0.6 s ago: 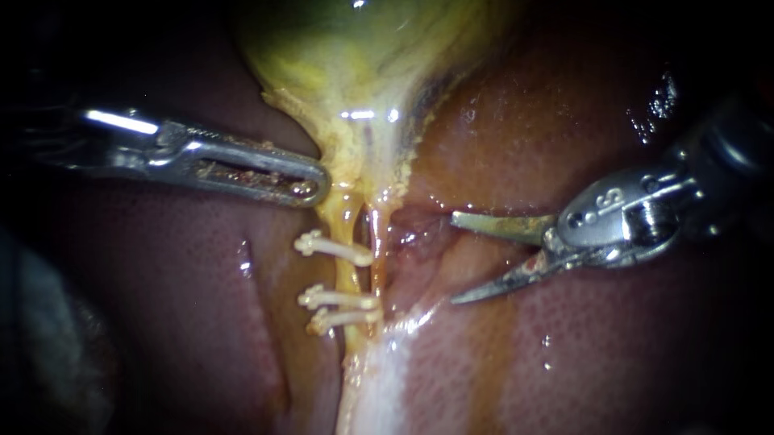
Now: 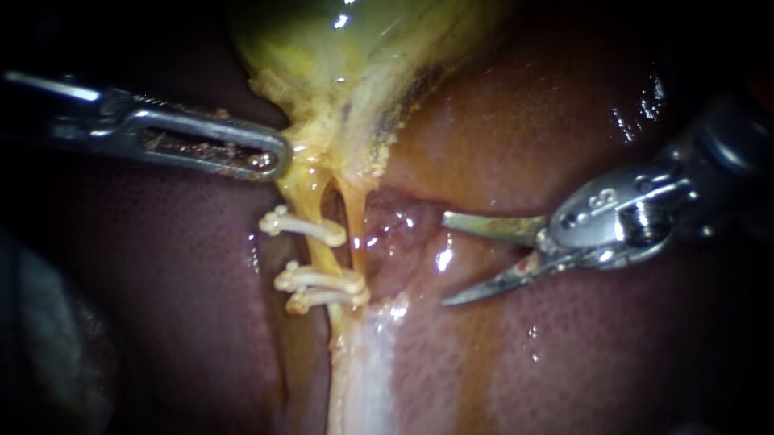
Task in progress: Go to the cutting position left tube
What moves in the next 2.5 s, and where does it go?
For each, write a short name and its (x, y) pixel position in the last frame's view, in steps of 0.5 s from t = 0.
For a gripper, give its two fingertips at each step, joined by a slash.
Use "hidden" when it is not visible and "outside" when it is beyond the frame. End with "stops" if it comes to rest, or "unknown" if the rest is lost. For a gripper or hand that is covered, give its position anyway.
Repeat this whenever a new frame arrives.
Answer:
yellow tube with three white clips: (321, 255) (321, 255) (321, 255) (319, 256) (305, 253) (294, 251)
right gripper: (444, 219)/(441, 302) (352, 253)/(342, 332) (335, 238)/(324, 311) (323, 238)/(313, 314) (265, 233)/(253, 301) (219, 230)/(204, 290)

